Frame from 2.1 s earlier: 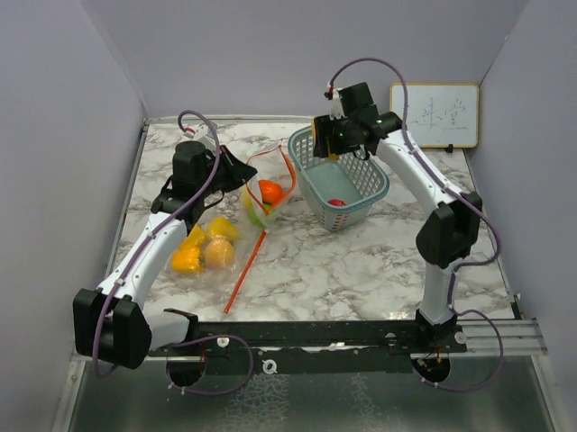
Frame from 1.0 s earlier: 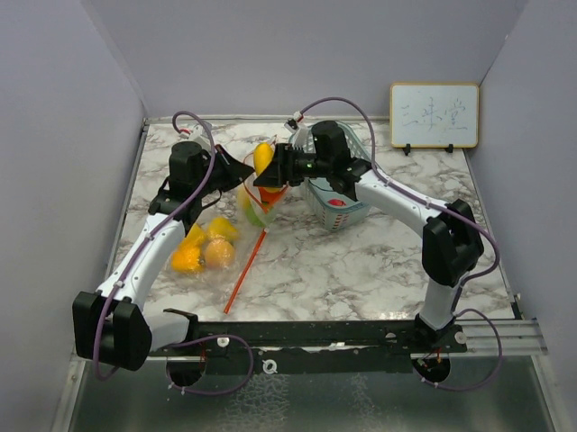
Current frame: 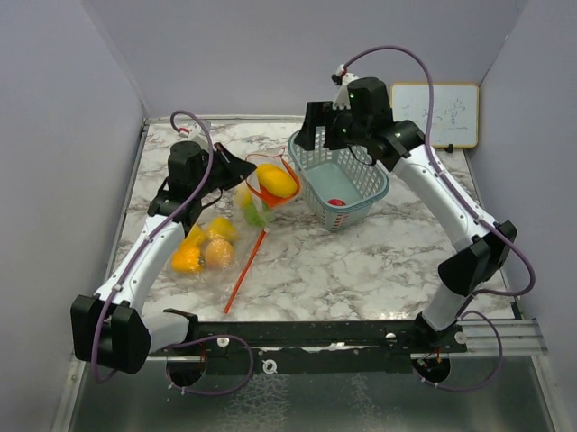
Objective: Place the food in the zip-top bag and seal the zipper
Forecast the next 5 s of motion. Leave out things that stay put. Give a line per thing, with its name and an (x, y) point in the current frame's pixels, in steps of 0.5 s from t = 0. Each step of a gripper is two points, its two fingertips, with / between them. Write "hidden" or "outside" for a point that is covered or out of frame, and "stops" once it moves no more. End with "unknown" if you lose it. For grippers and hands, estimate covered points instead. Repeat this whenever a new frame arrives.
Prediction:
clear zip-top bag with orange zipper and label: (267, 189) (266, 191) (266, 191) (265, 191) (264, 191) (263, 190) (254, 184) (254, 203) (253, 200) (249, 184) (264, 200)
yellow mango: (277, 181) (279, 181) (279, 181) (277, 180) (277, 180) (277, 179) (266, 169) (269, 175) hidden (249, 172) (268, 184)
red apple: (336, 207) (336, 206) (334, 199) (324, 175) (291, 171) (272, 175) (268, 181) (268, 163) (274, 184) (266, 188) (279, 203)
orange fruit: (272, 194) (275, 195) (276, 196) (274, 195) (275, 195) (274, 195) (258, 189) (252, 200) (256, 205) hidden hidden
green lime: (258, 213) (259, 216) (259, 217) (259, 216) (259, 216) (262, 216) (247, 204) (264, 220) (259, 219) (240, 199) (252, 215)
yellow lemon: (247, 197) (246, 199) (247, 200) (245, 200) (246, 200) (247, 200) (237, 191) (233, 222) (232, 215) (227, 182) (245, 195)
robot's left gripper: (255, 166)/(256, 166) (258, 168)/(258, 168) (258, 167)/(258, 167) (255, 166)/(255, 166) (256, 166)/(256, 166) (258, 164)/(258, 164) (259, 159)/(260, 159) (262, 164)/(262, 164) (265, 165)/(265, 165) (279, 143)/(279, 143) (276, 170)/(276, 170)
robot's right gripper: (296, 140)/(327, 137) (324, 193)/(354, 188) (326, 224)/(348, 220) (314, 173)/(334, 169) (283, 182)/(288, 178) (268, 186)/(277, 181) (265, 196)/(281, 188) (257, 178)/(275, 172) (257, 200)/(273, 192) (260, 189)/(278, 176) (263, 193)/(290, 176)

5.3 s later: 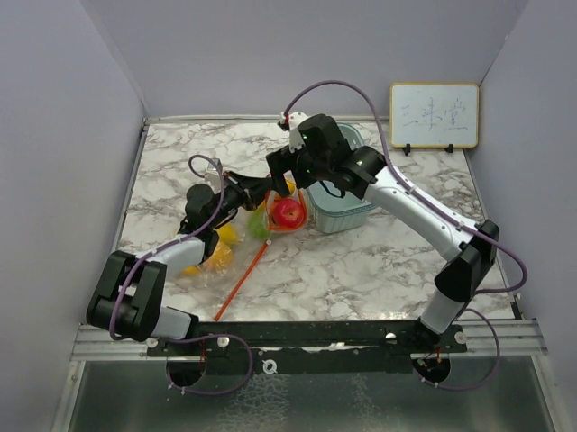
clear zip-top bag with orange zipper and label: (274, 211) (273, 203) (272, 195) (269, 198) (273, 197) (275, 196) (279, 195) (282, 192) (281, 186) (284, 178) (286, 187)
yellow mango: (281, 192) (276, 185) (271, 178) (268, 178) (273, 177) (274, 178) (279, 176) (283, 170) (282, 161) (282, 149) (269, 164)
red apple: (288, 213) (286, 207) (285, 201) (279, 202) (272, 207) (271, 211) (276, 210) (278, 206) (276, 204) (281, 195) (298, 205)
orange fruit: hidden hidden hidden hidden (284, 199) (286, 199) (289, 198) (289, 193) (285, 186) (288, 172) (282, 188)
green lime: (260, 225) (258, 220) (255, 215) (265, 220) (279, 219) (286, 218) (289, 217) (289, 213) (285, 205) hidden hidden
yellow lemon: (257, 203) (255, 197) (253, 192) hidden hidden hidden hidden hidden hidden hidden hidden
robot's left gripper: (277, 179)/(277, 179) (272, 166)/(272, 165) (269, 159)/(269, 159) (259, 166)/(259, 166) (256, 167)/(256, 167) (258, 188)/(258, 188) (265, 183)/(265, 183) (272, 179)/(272, 179) (273, 179)/(273, 179) (254, 150)/(276, 149) (231, 140)/(259, 165)
robot's right gripper: (273, 185)/(302, 168) (290, 174)/(310, 166) (291, 179)/(297, 177) (276, 150)/(278, 150) (276, 166)/(277, 166) (273, 157)/(277, 158) (271, 151)/(286, 154) (280, 146)/(297, 150) (286, 154)/(288, 155) (278, 126)/(281, 126) (273, 135)/(274, 134)

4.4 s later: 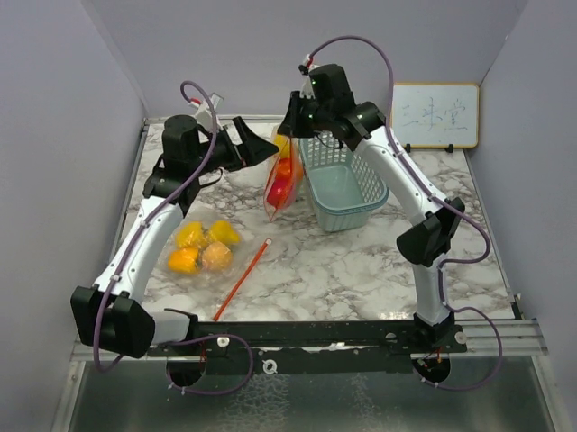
clear zip-top bag with orange zipper and label: (284, 176) (286, 186) (288, 196) (293, 195) (296, 195) (299, 194) (289, 179) stops
yellow mango: (284, 147) (270, 162) (263, 177) (267, 177) (269, 179) (270, 183) (259, 177) stops
red apple: (279, 193) (296, 204) (315, 214) (317, 211) (321, 208) (326, 207) (317, 188) (319, 191) (318, 189) (318, 190) (317, 194)
orange fruit: (288, 170) (283, 186) (281, 203) (287, 198) (289, 197) (291, 199) (282, 188) (283, 193) stops
green lime: hidden hidden (275, 215) (280, 208) (283, 205) (286, 208) (275, 197) (278, 203) (276, 201) (277, 203) (276, 207)
robot's left gripper: (258, 153)/(278, 148) (229, 140)/(258, 164) (252, 136)/(272, 168) (280, 140)/(289, 172) (298, 151)/(304, 177) (304, 164)/(304, 164) (297, 153)/(297, 153) stops
robot's right gripper: (280, 130)/(283, 130) (274, 132)/(275, 131) (284, 152)/(283, 151) (285, 158)/(284, 156) (287, 160)/(286, 159) (287, 156)/(285, 153) (304, 142)/(303, 127) (301, 139)/(301, 124) (295, 129)/(296, 122) (295, 125)/(295, 122) (296, 130)/(296, 129)

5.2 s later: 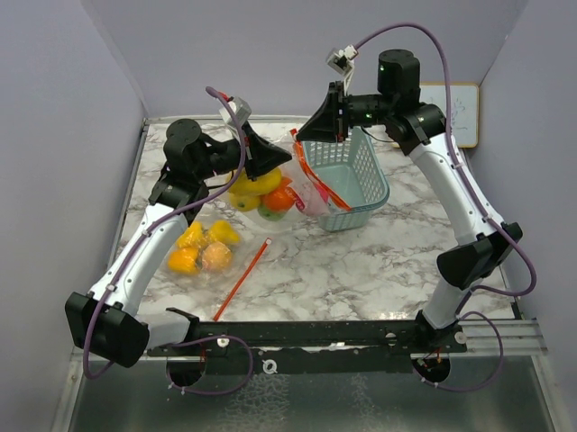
clear zip-top bag with orange zipper and label: (287, 183) (287, 175) (293, 176) (298, 180) (291, 181) (279, 178) (277, 166) (278, 163) stops
yellow mango: (255, 181) (253, 175) (260, 179) (266, 182) (262, 183) (254, 185) (248, 173) stops
red apple: (315, 195) (314, 186) (321, 182) (328, 182) (322, 181) (309, 175) (304, 163) stops
orange fruit: (279, 195) (279, 187) (287, 189) (293, 192) (289, 193) (280, 190) (275, 176) stops
green lime: (272, 207) (271, 200) (283, 201) (291, 206) (286, 209) (277, 208) (271, 192) stops
yellow lemon: (244, 198) (243, 192) (254, 198) (262, 204) (257, 207) (250, 209) (244, 195) stops
robot's left gripper: (290, 153)/(290, 153) (289, 149)/(289, 149) (291, 141)/(293, 144) (301, 147)/(301, 147) (291, 136)/(291, 136) (284, 136)/(284, 136) (276, 125)/(276, 125) stops
robot's right gripper: (298, 135)/(298, 133) (297, 129)/(297, 127) (297, 132)/(296, 130) (297, 133)/(297, 132) (297, 133)/(297, 131) (297, 136)/(297, 134) (298, 130)/(299, 120) (286, 121)/(286, 112) (282, 114)/(282, 112) (283, 116)/(282, 114) (283, 121)/(282, 116)

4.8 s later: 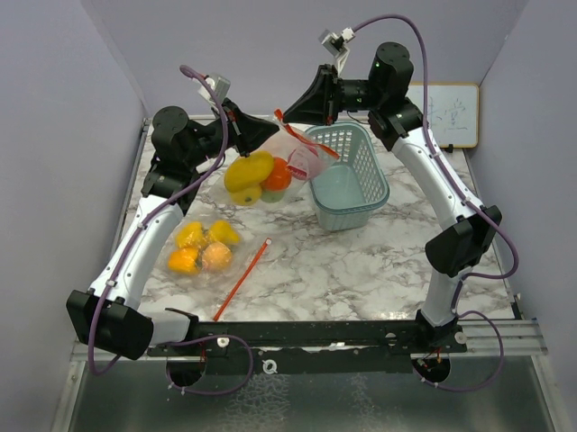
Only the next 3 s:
clear zip-top bag with orange zipper and label: (279, 163) (281, 163) (282, 166) (276, 168) (271, 166) (262, 161) (258, 158)
yellow mango: (249, 171) (250, 171) (250, 175) (246, 177) (240, 175) (231, 170) (225, 167)
red apple: (305, 160) (307, 162) (308, 165) (303, 168) (298, 166) (291, 160) (288, 157)
orange fruit: (276, 175) (277, 175) (279, 180) (274, 182) (268, 180) (261, 175) (256, 172)
green lime: (272, 189) (274, 190) (276, 196) (270, 198) (267, 197) (260, 190) (256, 187)
yellow lemon: (245, 192) (247, 193) (249, 197) (243, 199) (238, 198) (231, 192) (226, 189)
robot's left gripper: (278, 124)/(278, 124) (278, 125)/(278, 125) (278, 126)/(278, 126) (275, 130)/(275, 130) (264, 124)/(264, 124) (243, 115)/(243, 115) (238, 112)/(238, 112)
robot's right gripper: (283, 118)/(282, 117) (283, 120)/(282, 117) (283, 119)/(283, 118) (285, 126)/(286, 124) (294, 130)/(294, 129) (310, 143)/(310, 142) (319, 148)/(320, 147)

